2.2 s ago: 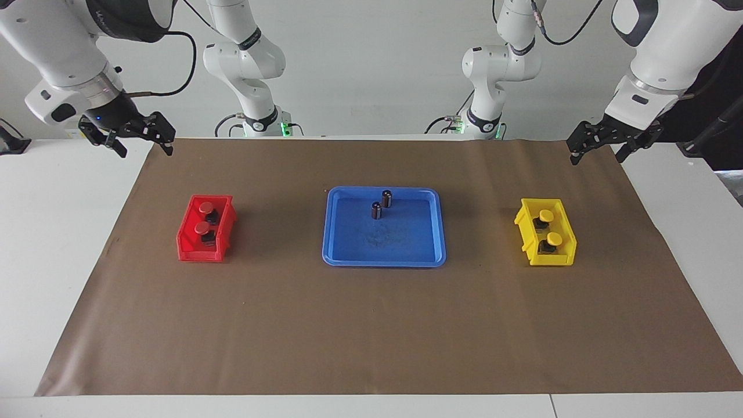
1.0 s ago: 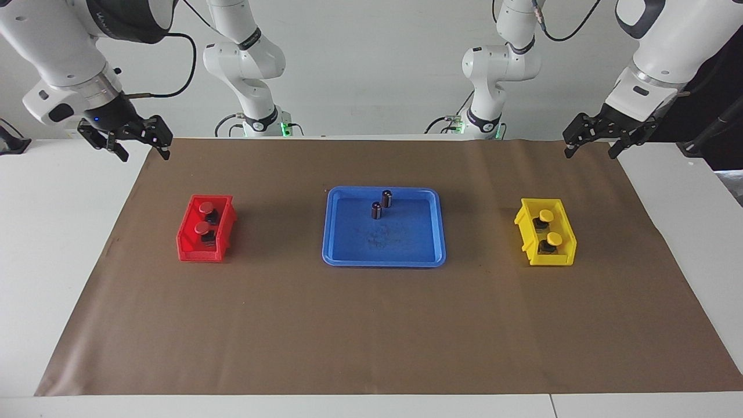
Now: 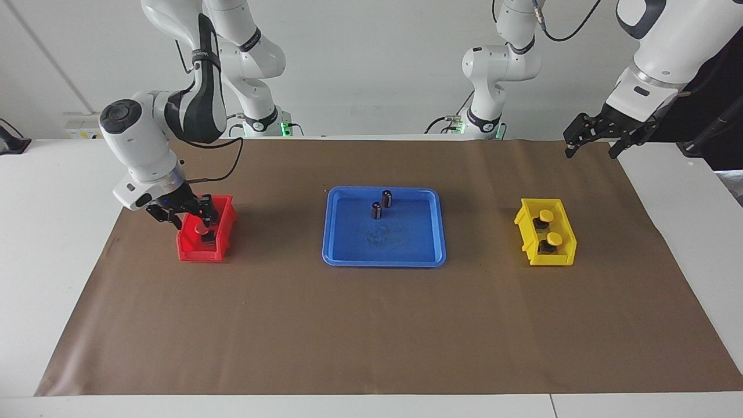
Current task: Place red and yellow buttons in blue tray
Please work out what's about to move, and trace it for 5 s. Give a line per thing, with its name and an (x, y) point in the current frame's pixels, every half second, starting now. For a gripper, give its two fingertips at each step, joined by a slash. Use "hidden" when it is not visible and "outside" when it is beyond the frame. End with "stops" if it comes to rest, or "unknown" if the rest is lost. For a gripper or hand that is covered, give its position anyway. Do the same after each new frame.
red push button: (204, 232) (204, 232) (204, 232) (204, 232) (204, 232) (201, 227) (279, 225) (364, 233) (380, 238) stops
robot's left gripper: (571, 155)/(612, 155) (571, 155)/(612, 155) (571, 155)/(612, 155) (571, 155)/(612, 155) (571, 155)/(612, 155) (571, 155)/(612, 155) (573, 154)/(613, 154) (581, 181)/(618, 179) (561, 228)/(589, 226) (552, 236)/(578, 234) (546, 238)/(571, 237)
robot's right gripper: (180, 227)/(207, 224) (187, 229)/(211, 227) (190, 229)/(213, 228) (189, 229)/(212, 227) (195, 231)/(212, 229) (183, 226)/(199, 224) (252, 225)/(269, 224) (370, 227)/(385, 228) (369, 236)/(385, 238) (321, 234)/(357, 237) (210, 214)/(241, 213)

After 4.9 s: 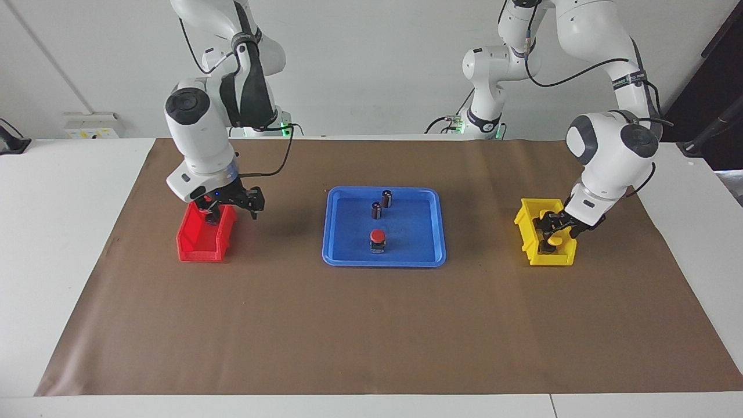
red push button: (209, 212) (209, 212) (209, 212) (209, 212) (209, 212) (209, 213) (224, 215) (309, 223) (349, 240) stops
yellow push button: (550, 243) (550, 243) (556, 243) (534, 237) (421, 239) (407, 238) stops
robot's left gripper: (547, 238)/(571, 237) (544, 240)/(567, 238) (554, 238)/(568, 237) (528, 235)/(542, 232) (401, 234)/(414, 229) (401, 237)/(413, 232) (397, 235)/(426, 225) (506, 241)/(541, 235) (553, 235)/(588, 234) (542, 227)/(571, 228) (542, 227)/(565, 228)
robot's right gripper: (215, 215)/(248, 215) (196, 215)/(222, 213) (195, 216)/(219, 213) (194, 214)/(217, 211) (195, 212)/(218, 209) (200, 211)/(214, 210) (207, 211)/(223, 209) (310, 215)/(325, 215) (342, 237)/(356, 237) (338, 236)/(355, 237) (275, 223)/(312, 229)

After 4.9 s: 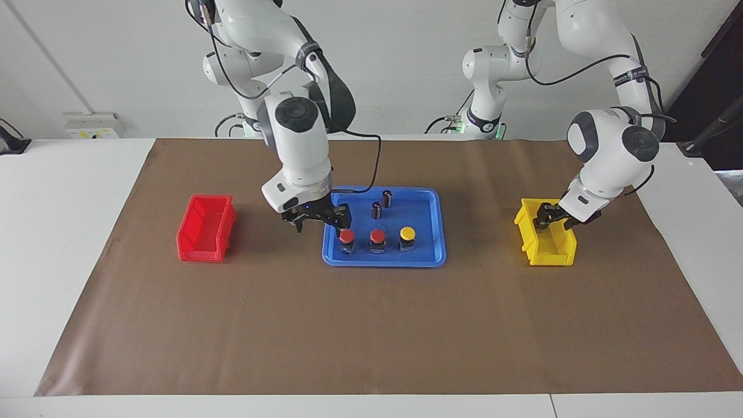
yellow push button: (543, 219) (543, 219) (543, 219) (550, 217) (532, 215) (454, 224) (435, 230) (428, 234) stops
robot's left gripper: (543, 227)/(566, 228) (538, 224)/(561, 224) (541, 221)/(556, 222) (545, 223)/(559, 223) (548, 208)/(564, 207) (445, 224)/(459, 222) (429, 228)/(443, 225) (421, 233)/(435, 231) (421, 235)/(439, 231) (438, 232)/(467, 225) (524, 188)/(561, 183)
robot's right gripper: (300, 230)/(335, 235) (192, 186)/(233, 190) (131, 165)/(174, 166) stops

